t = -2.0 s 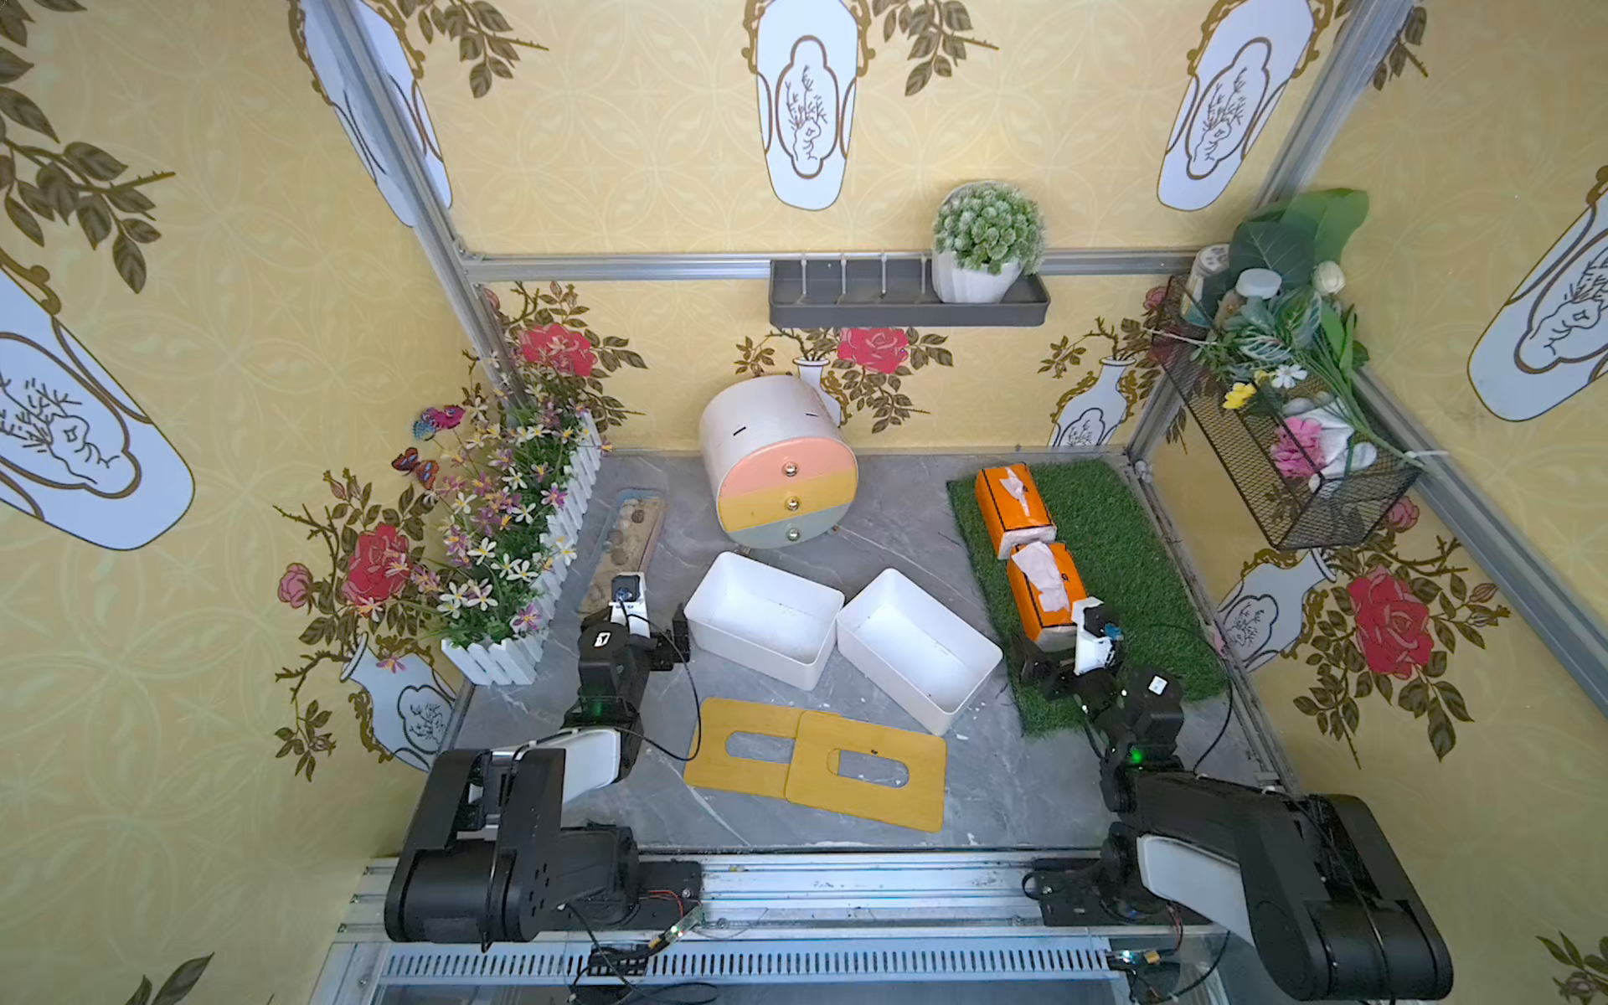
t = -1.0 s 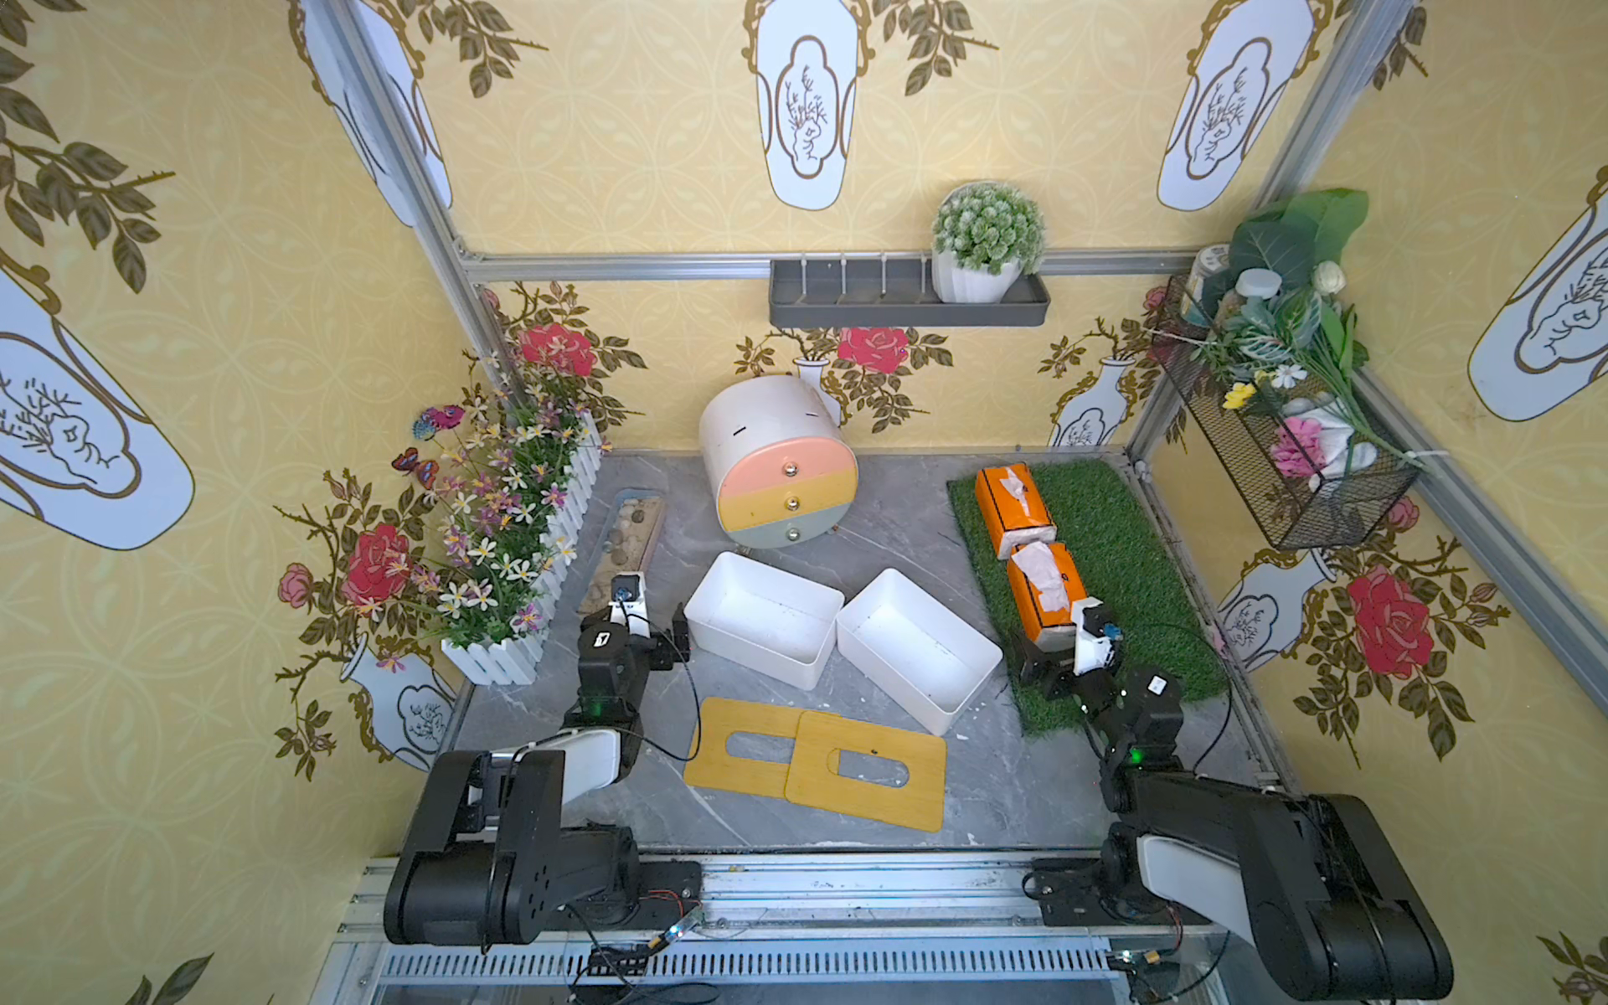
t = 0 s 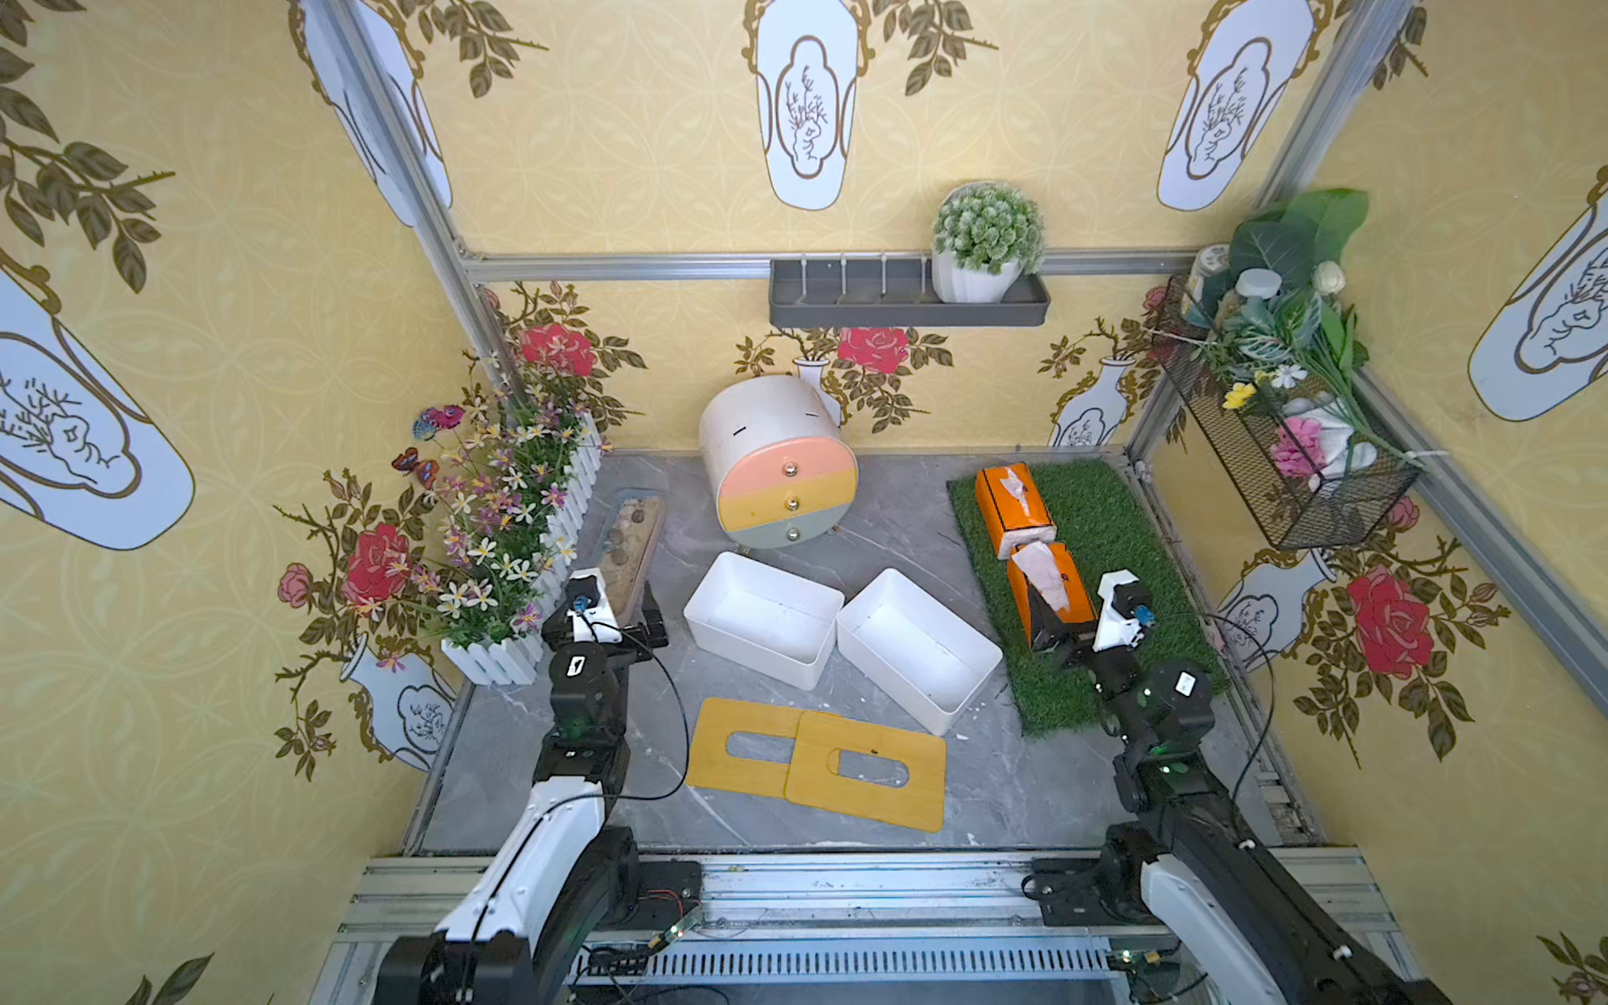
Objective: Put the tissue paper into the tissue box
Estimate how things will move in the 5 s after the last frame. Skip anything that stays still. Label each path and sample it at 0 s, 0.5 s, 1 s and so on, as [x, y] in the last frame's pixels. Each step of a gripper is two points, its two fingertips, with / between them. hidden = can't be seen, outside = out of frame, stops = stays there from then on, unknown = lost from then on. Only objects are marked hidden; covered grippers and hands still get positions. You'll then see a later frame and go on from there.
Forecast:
white tissue box: [917, 651] [917, 651] [917, 651] [914, 650] [889, 649] [830, 635] [842, 616] stops
white tissue box: [764, 621] [764, 621] [764, 621] [761, 620] [742, 616] [695, 605] stops
robot's left gripper: [575, 595]/[646, 585] [579, 553]/[648, 537] [615, 552]/[685, 553] [623, 599]/[691, 604] [620, 615]/[689, 620] [613, 618]/[684, 621] [613, 619]/[683, 622] [615, 619]/[685, 622] stops
robot's right gripper: [1031, 587]/[1096, 574] [888, 610]/[933, 556] [840, 654]/[865, 621] [861, 665]/[874, 650] [861, 660]/[862, 659] [788, 662]/[788, 660] [832, 619]/[846, 588] [983, 550]/[1033, 536] [1009, 564]/[1066, 563] [1020, 581]/[1079, 578] [1018, 597]/[1077, 592]

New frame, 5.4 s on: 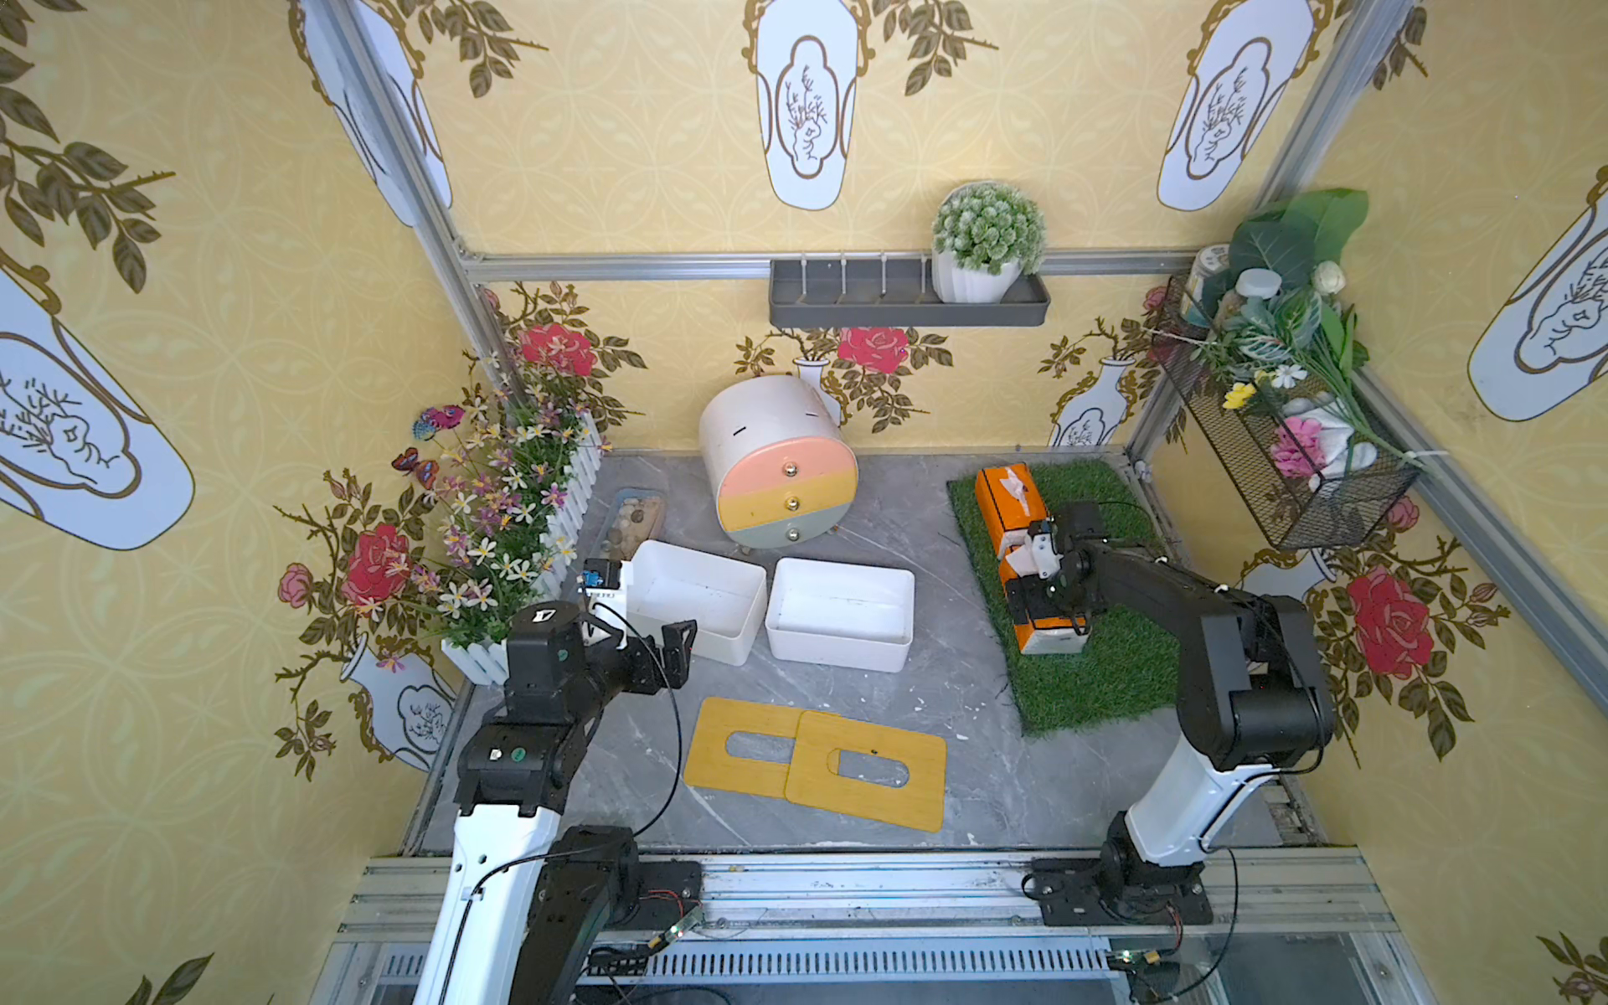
orange tissue pack: [1043, 598] [994, 553] [881, 550] [827, 577] [835, 601] [842, 621] stops
robot's right gripper: [1011, 611]/[1064, 604] [997, 571]/[1039, 562] [838, 567]/[864, 531] [823, 611]/[837, 570] [841, 631]/[850, 588] [841, 644]/[850, 596] [831, 617]/[846, 558] [815, 719]/[820, 644] [841, 819]/[844, 746] [859, 830]/[866, 765] [854, 827]/[861, 771]

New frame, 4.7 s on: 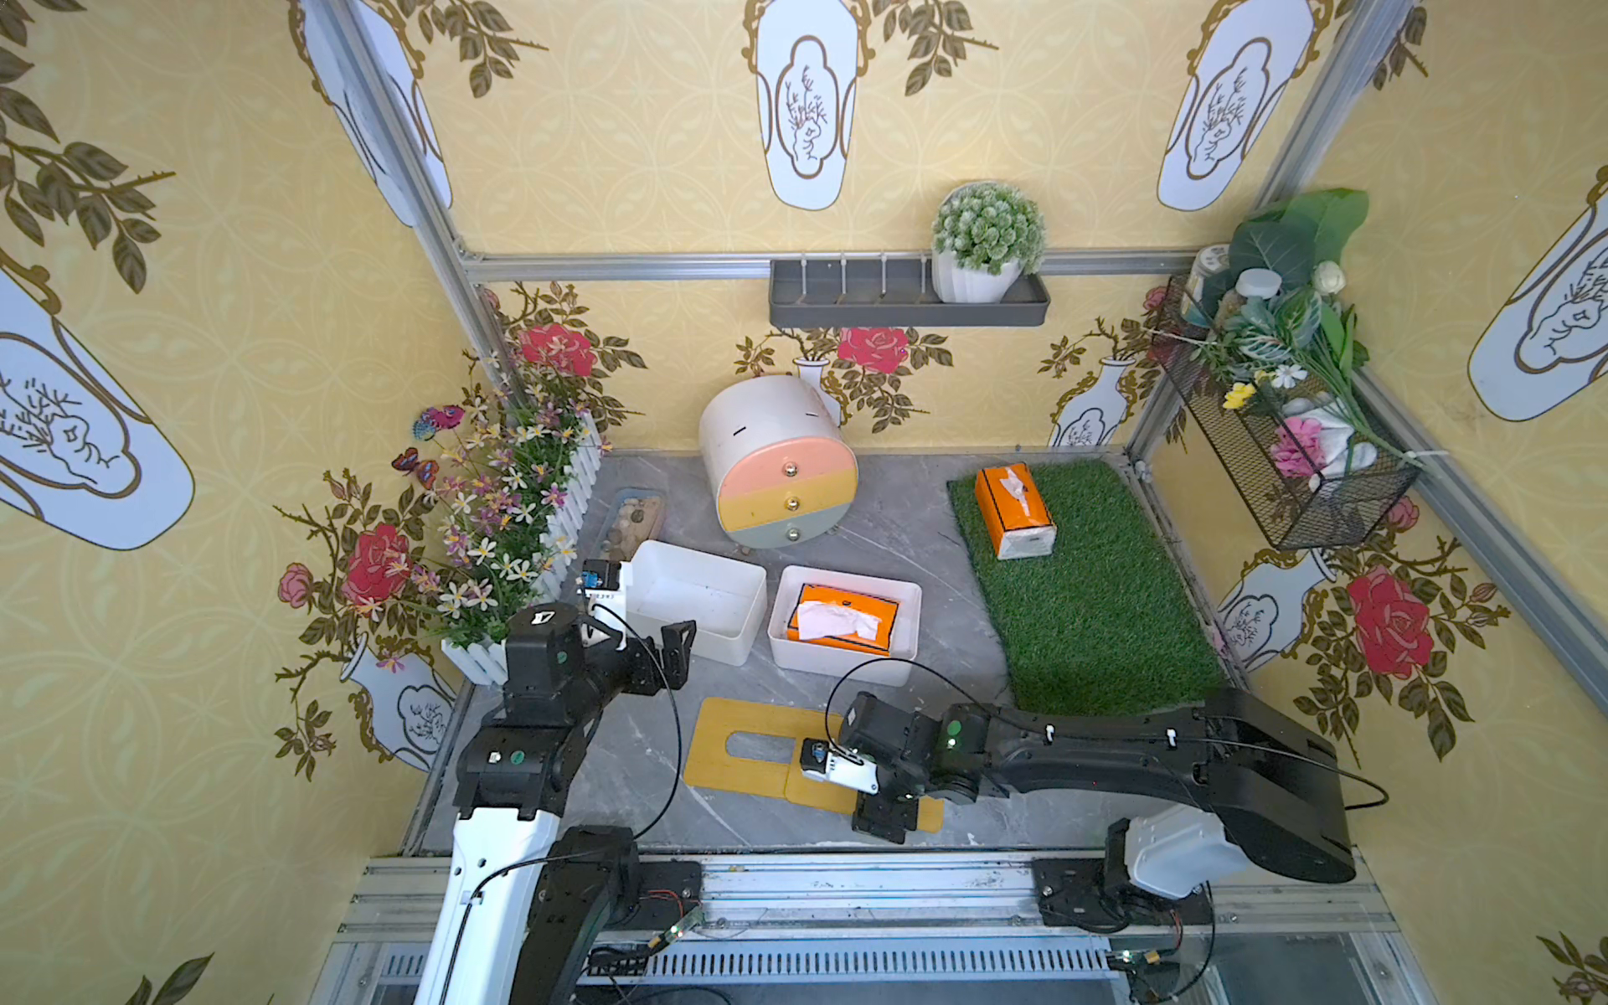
slotted wooden lid: [867, 769] [867, 769] [862, 769] [862, 763] [862, 757] [866, 739] [873, 729] [874, 728] [875, 725] [870, 708] [838, 662]
robot's left gripper: [626, 620]/[694, 625] [627, 620]/[694, 625] [627, 619]/[694, 625] [627, 619]/[694, 625] [626, 619]/[694, 625] [653, 601]/[710, 605] [725, 645]/[751, 640] [786, 688]/[809, 686] [823, 703]/[833, 703] [831, 699]/[833, 699] [785, 649]/[787, 648]
robot's right gripper: [857, 825]/[865, 766] [850, 826]/[858, 773] [830, 816]/[837, 774] [829, 807]/[834, 775] [832, 805]/[837, 772] [833, 784]/[839, 749] [841, 771]/[846, 735] [842, 777]/[847, 739] [838, 770]/[844, 733] [838, 764]/[846, 727] [877, 706]/[895, 657]

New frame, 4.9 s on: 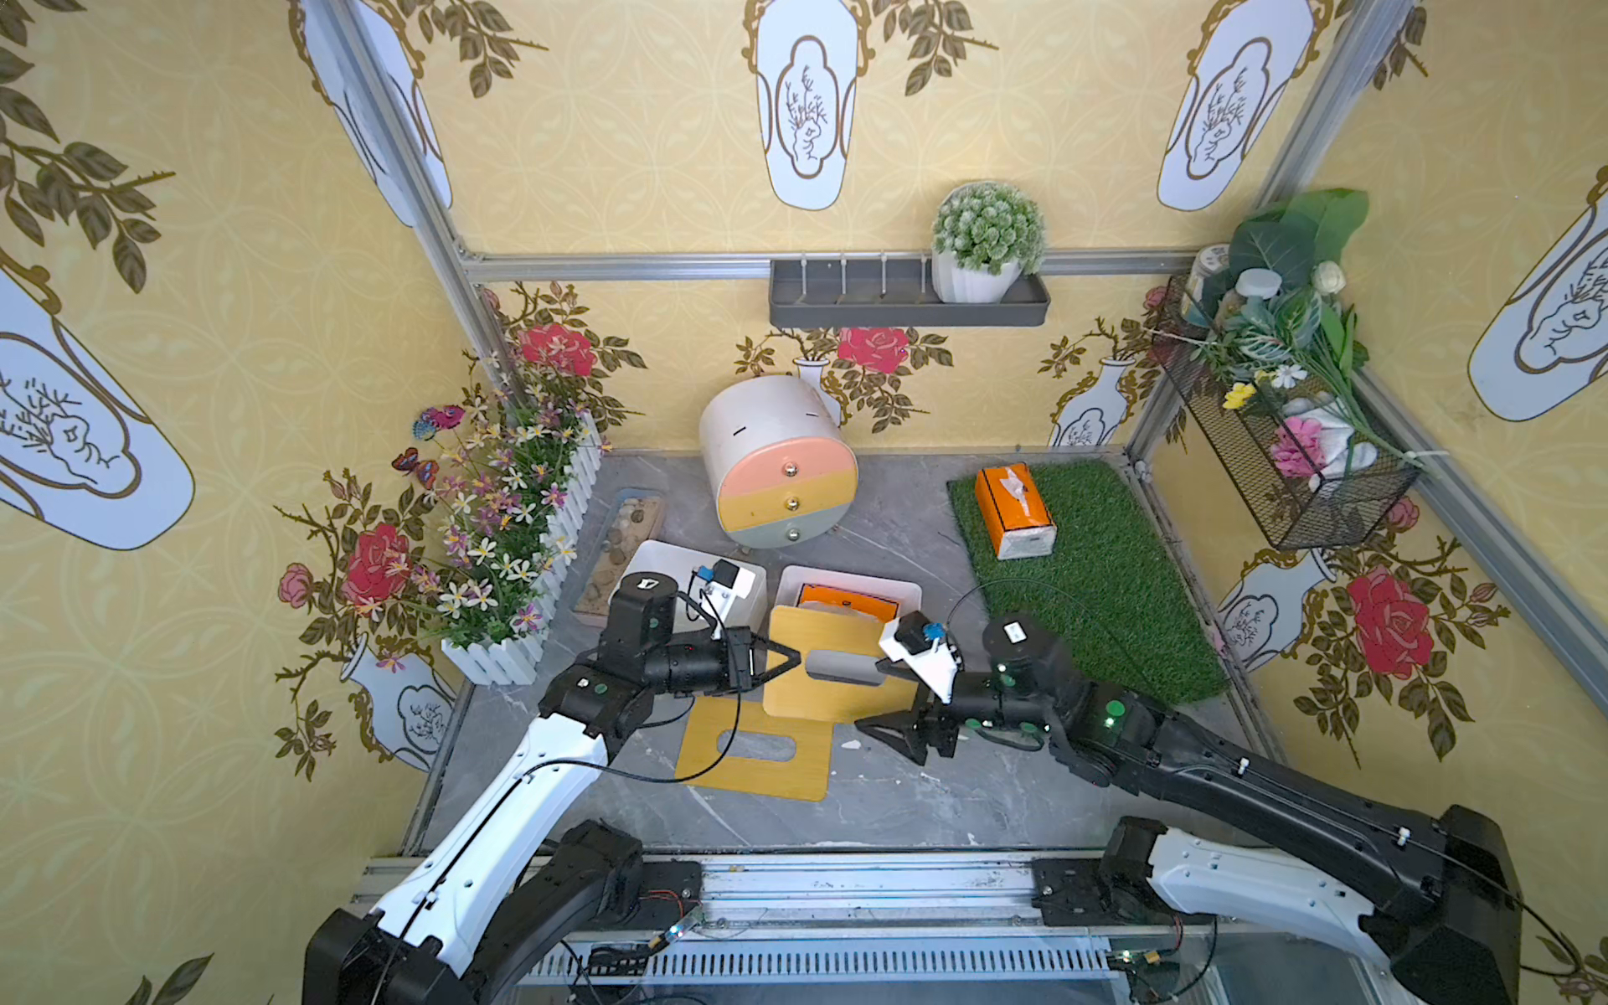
slotted wooden lid: [842, 666] [824, 646] [834, 653] [841, 660] [850, 668] [864, 651] [875, 612] [858, 605] stops
robot's left gripper: [797, 658]/[799, 658] [771, 642]/[772, 641] [778, 645]/[778, 644] [787, 653]/[787, 653] [795, 659]/[795, 659] [795, 623]/[804, 617] [758, 549]/[799, 546] [758, 566]/[804, 571] [764, 581]/[810, 587] [770, 589]/[817, 591] [772, 598]/[820, 598]
robot's right gripper: [857, 726]/[876, 671] [942, 683]/[942, 666] [945, 691]/[936, 681] [925, 677]/[919, 674] [921, 674]/[918, 674] [937, 653]/[936, 653] [934, 612]/[933, 613] [916, 599]/[915, 601] [906, 596]/[905, 598] stops

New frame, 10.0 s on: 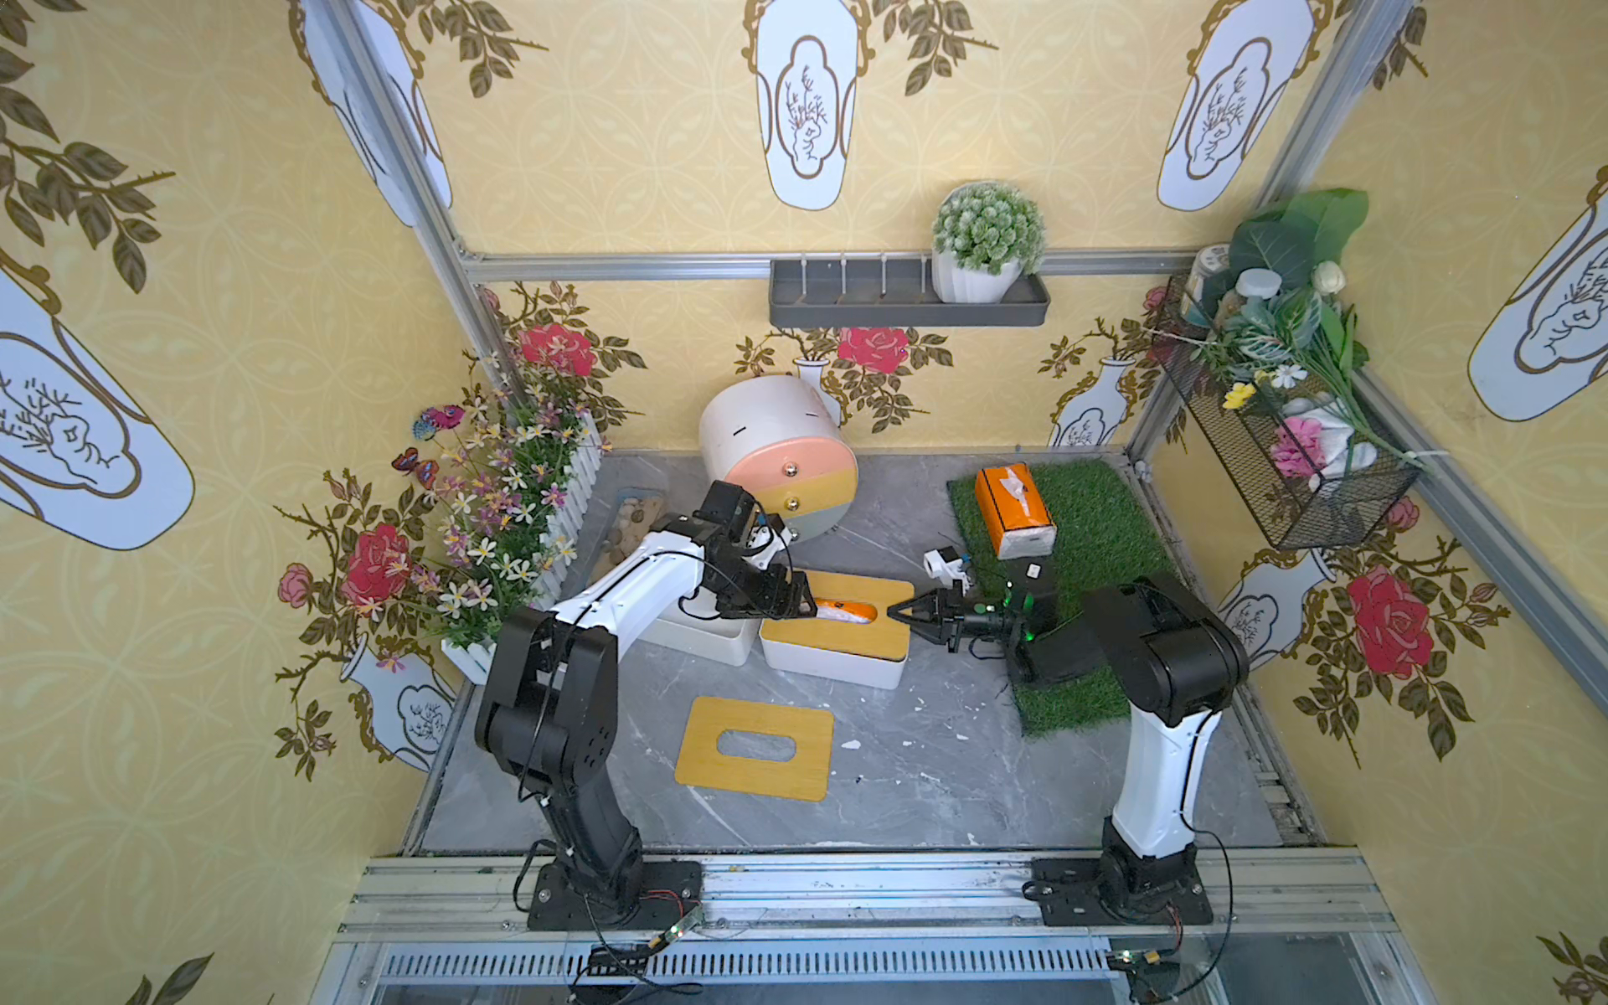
robot's left gripper: [769, 614]/[815, 613] [768, 614]/[809, 614] [770, 614]/[803, 612] [771, 611]/[802, 610] [771, 611]/[802, 610] [772, 611]/[803, 610] [773, 610]/[803, 610] [772, 610]/[802, 610] [768, 612]/[803, 612] [761, 598]/[808, 600] [728, 571]/[787, 578]
robot's right gripper: [888, 612]/[888, 614] [886, 612]/[886, 613] [884, 613]/[884, 614] [884, 612]/[884, 614] [887, 607]/[887, 613] [904, 596]/[903, 610] [921, 593]/[921, 609] [876, 581]/[892, 588] [843, 591]/[865, 584] [832, 605]/[851, 594] [834, 617]/[846, 608]

